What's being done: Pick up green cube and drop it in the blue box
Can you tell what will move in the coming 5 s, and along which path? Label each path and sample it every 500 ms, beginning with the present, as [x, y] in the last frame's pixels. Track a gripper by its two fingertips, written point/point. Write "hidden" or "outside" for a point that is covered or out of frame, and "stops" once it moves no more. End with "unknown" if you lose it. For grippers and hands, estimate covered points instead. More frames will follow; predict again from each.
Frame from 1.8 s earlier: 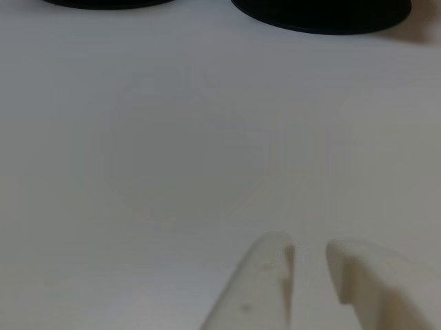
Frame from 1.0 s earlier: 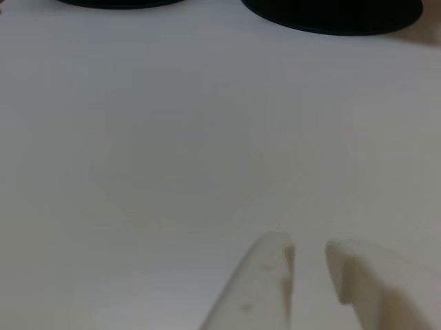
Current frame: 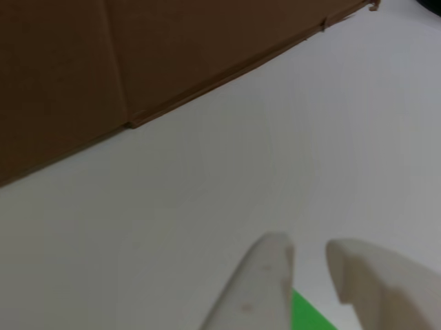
green cube: [298, 326] [342, 328] [350, 295] [348, 242] [336, 180] [323, 164] [337, 170] [326, 169] [317, 174] [311, 176] [294, 166]
white robot gripper: [284, 239]/[332, 245] [284, 239]/[332, 245] [284, 239]/[332, 245] [284, 239]/[332, 245] [284, 239]/[332, 245] [284, 239]/[332, 245] [284, 239]/[332, 245] [284, 239]/[332, 245] [284, 239]/[332, 245] [284, 239]/[351, 242] [284, 239]/[408, 238]

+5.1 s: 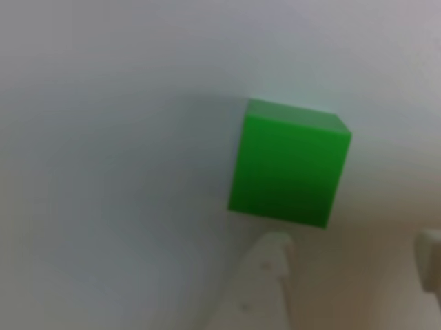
green cube: [289, 163] [298, 170] [400, 175] [408, 199] [403, 212] [397, 244] [393, 256] [387, 261] [381, 267] [378, 271] [378, 271]
white robot gripper: [284, 239]/[420, 237] [284, 239]/[438, 239] [284, 239]/[440, 242] [284, 239]/[440, 243] [284, 239]/[440, 243] [284, 239]/[440, 242] [284, 239]/[440, 240] [284, 239]/[438, 239] [284, 239]/[436, 238] stops

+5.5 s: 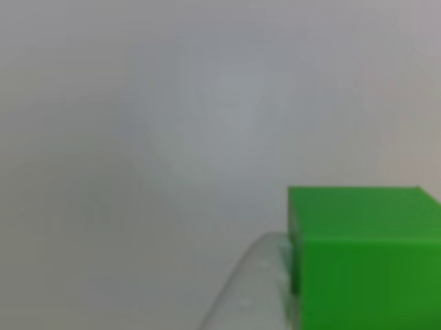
green cube: [378, 271] [378, 271] [378, 271] [378, 271] [378, 271] [378, 271] [378, 271] [284, 245] [255, 240] [248, 242] hidden

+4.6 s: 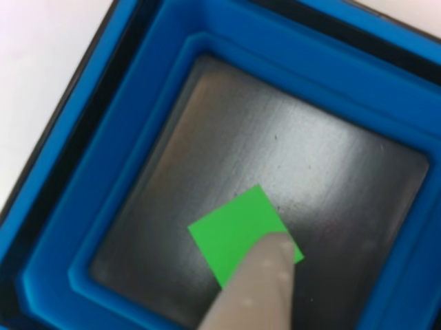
green cube: [246, 243] hidden [252, 211] [253, 103] [253, 58] [255, 27] [279, 39] [309, 86] hidden hidden hidden
white robot gripper: [284, 239]/[440, 239] [284, 239]/[440, 239] [284, 239]/[440, 239] [284, 239]/[440, 239] [284, 239]/[389, 241] [284, 239]/[345, 243] [284, 239]/[337, 245] stops

